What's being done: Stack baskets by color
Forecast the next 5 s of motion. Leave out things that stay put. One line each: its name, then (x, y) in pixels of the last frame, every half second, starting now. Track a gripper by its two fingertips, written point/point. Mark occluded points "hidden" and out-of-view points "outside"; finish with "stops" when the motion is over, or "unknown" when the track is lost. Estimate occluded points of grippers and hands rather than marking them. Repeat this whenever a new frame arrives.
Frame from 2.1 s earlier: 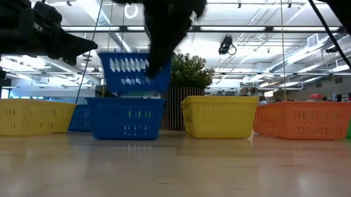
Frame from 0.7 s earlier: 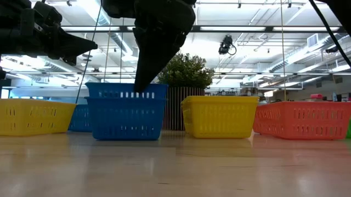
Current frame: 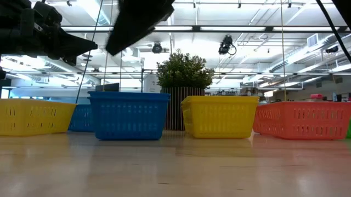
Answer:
robot's right gripper: (111, 51)/(111, 54) (78, 47)/(80, 51) outside (42, 39)/(51, 41) (80, 73)/(83, 72) outside/(11, 50) (3, 111)/(19, 103) (24, 103)/(38, 94) (15, 107)/(24, 98) outside (9, 109)/(16, 103)

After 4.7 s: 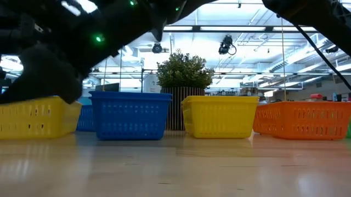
yellow plastic basket: (34, 118) (35, 106) (43, 43) (224, 61) (222, 84) (221, 112) stops
robot's left gripper: (96, 47)/(95, 46) (96, 47)/(95, 46) (96, 47)/(95, 46) (96, 47)/(95, 46) (96, 47)/(95, 46) (96, 47)/(95, 46) (96, 47)/(95, 46) (96, 47)/(95, 46) outside (105, 39)/(105, 38) (103, 83)/(110, 83)
robot's right gripper: outside/(10, 89) outside outside (221, 41)/(220, 40) (223, 70)/(223, 69) (221, 59)/(217, 56) outside outside outside outside (278, 11)/(265, 28)

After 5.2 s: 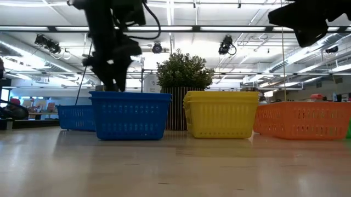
blue plastic basket: (91, 118) (102, 101) (112, 85) (124, 63) (138, 37) (134, 71) (132, 79) (133, 88) (134, 94) (134, 100) (133, 107)
robot's left gripper: (114, 92)/(124, 92) (121, 111)/(128, 111) (123, 109)/(124, 109) (144, 33)/(145, 32) outside (150, 54)/(150, 54) (150, 58)/(150, 58) (151, 73)/(152, 74) (151, 62)/(156, 62) (142, 73)/(142, 73) (151, 75)/(151, 75)
robot's right gripper: (280, 2)/(266, 21) outside/(279, 11) outside/(281, 9) outside/(279, 8) outside/(277, 8) outside/(277, 8) outside/(272, 11) stops

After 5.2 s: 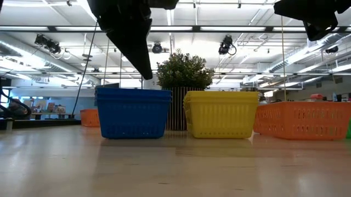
robot's left gripper: (149, 77)/(149, 78) (132, 93)/(132, 94) (108, 93)/(107, 94) (89, 38)/(89, 38) outside outside outside outside outside outside outside
robot's right gripper: outside/(272, 11) outside/(273, 11) outside/(272, 11) outside/(268, 15) (273, 18)/(259, 35) (247, 16)/(241, 29) (235, 12)/(227, 28) (248, 3)/(236, 22) outside outside outside

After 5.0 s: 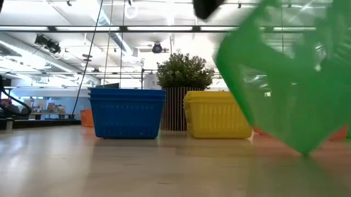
green plastic basket: (299, 67) (312, 115) (316, 120) (324, 106) (341, 54) (339, 80) (340, 99) (341, 101) (344, 113) (344, 116) (344, 116)
robot's left gripper: outside outside (165, 27)/(159, 8) (112, 14)/(107, 8) (79, 2)/outside outside outside (74, 3)/outside (80, 5)/(77, 3) (77, 50)/(76, 52) (103, 37)/(103, 37)
robot's right gripper: outside outside outside outside outside outside outside outside outside (279, 80)/(279, 80) (220, 101)/(222, 100)

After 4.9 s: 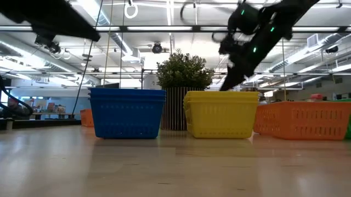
orange plastic basket: (303, 120) (303, 120) (303, 120) (299, 120) (292, 120) (293, 120) (295, 120) stops
orange plastic basket: hidden hidden hidden (295, 76) (293, 87) (292, 96) (295, 116) stops
robot's left gripper: (96, 36)/(96, 36) (116, 55)/(117, 55) (117, 62)/(117, 62) (120, 62)/(121, 62) (120, 63)/(120, 63) (120, 64)/(120, 64) (120, 65)/(120, 65) (115, 33)/(115, 32) (104, 80)/(104, 80) (91, 109)/(98, 110) (93, 118)/(96, 119)
robot's right gripper: (219, 90)/(221, 90) (220, 120)/(221, 118) (259, 78)/(259, 78) (323, 84)/(323, 84) (304, 77)/(304, 77) (306, 89)/(299, 87) (284, 81)/(281, 81) (272, 81)/(272, 81) (244, 63)/(245, 64) (242, 45)/(242, 46) outside

